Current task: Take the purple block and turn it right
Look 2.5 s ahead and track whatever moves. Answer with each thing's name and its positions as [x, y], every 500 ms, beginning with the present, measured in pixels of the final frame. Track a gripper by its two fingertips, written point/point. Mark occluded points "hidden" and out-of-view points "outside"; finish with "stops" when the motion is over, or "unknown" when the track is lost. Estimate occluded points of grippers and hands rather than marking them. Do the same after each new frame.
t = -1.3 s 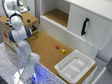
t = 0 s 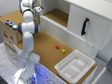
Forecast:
gripper: [32, 16]/[28, 19] [31, 17]/[28, 19] [30, 18]/[27, 19] [30, 18]/[28, 19] [30, 16]/[29, 17] [29, 16]/[27, 17]

